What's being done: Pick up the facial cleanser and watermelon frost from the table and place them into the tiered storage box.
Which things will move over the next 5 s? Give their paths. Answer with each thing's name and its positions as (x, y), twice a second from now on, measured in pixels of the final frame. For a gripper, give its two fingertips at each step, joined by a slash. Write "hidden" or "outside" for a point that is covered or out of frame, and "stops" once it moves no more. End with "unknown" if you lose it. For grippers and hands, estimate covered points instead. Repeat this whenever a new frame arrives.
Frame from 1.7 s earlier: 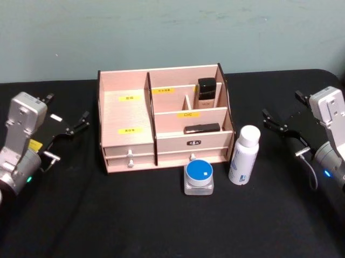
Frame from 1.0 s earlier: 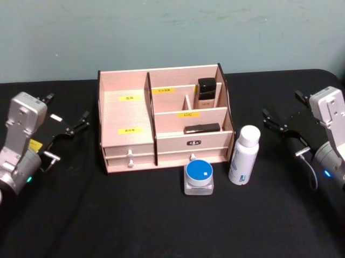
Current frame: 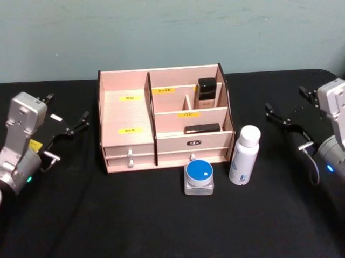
robot's right gripper: (269, 105)/(301, 89) (269, 96)/(302, 77) (269, 109)/(301, 85) (256, 140)/(284, 115) (248, 155)/(274, 131) (244, 159)/(269, 136) (235, 156)/(258, 135) (230, 154)/(253, 133) (231, 153)/(252, 134) (234, 149)/(248, 136) (234, 149)/(248, 136)

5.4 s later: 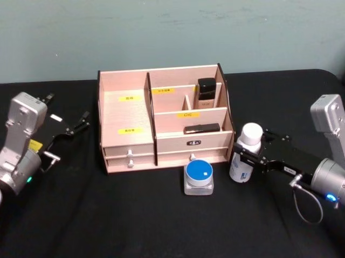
white bottle: (246, 153) (245, 137) (228, 110) (200, 92) (187, 81) (184, 76) (177, 78) (174, 79) (176, 82) (177, 87) (176, 91)
robot's right gripper: (237, 146)/(251, 133) (238, 130)/(253, 115) (217, 103)/(232, 86) (186, 84)/(201, 68) (175, 73)/(190, 58) (173, 69)/(187, 55) (165, 71)/(180, 56) (163, 72)/(177, 58) (165, 75)/(179, 61) (167, 82)/(180, 69) (167, 87)/(180, 74)

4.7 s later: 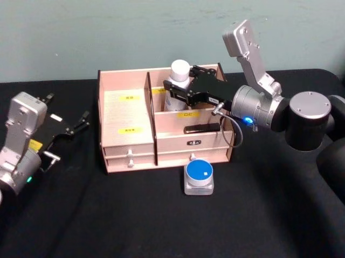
robot's right gripper: (167, 84)/(181, 71) (167, 86)/(180, 74) (164, 89)/(183, 71) (164, 83)/(187, 61) (167, 93)/(190, 67) (184, 146)/(206, 117) (203, 190)/(223, 161) (207, 193)/(226, 165) (198, 189)/(217, 162) (194, 186)/(213, 159) (191, 185)/(210, 158)

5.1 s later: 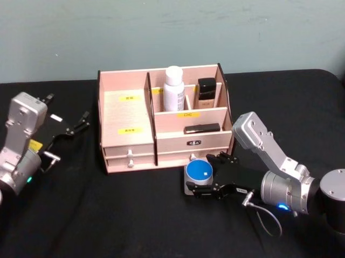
clear jar with blue lid: (199, 177) (199, 177) (199, 177) (198, 177) (197, 174) (194, 168) (162, 158) (143, 137) (130, 117) (129, 114) (129, 114)
robot's right gripper: (190, 185)/(209, 158) (188, 185)/(207, 159) (189, 184)/(207, 159) (191, 181)/(205, 162) (190, 181)/(204, 162) (185, 170)/(199, 150) (154, 162)/(168, 140) (125, 145)/(139, 122) (122, 117)/(137, 97) (121, 112)/(136, 93) (121, 118)/(136, 100)

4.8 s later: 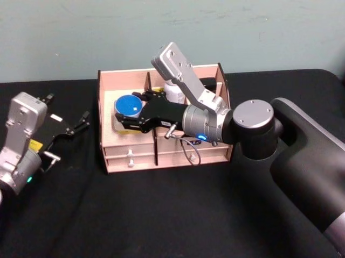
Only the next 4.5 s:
robot's right gripper: (120, 116)/(135, 97) (121, 119)/(136, 100) (118, 108)/(139, 82) (117, 100)/(141, 71) (162, 78)/(190, 49) (234, 60)/(269, 37) (271, 77)/(307, 61) (268, 103)/(300, 88) stops

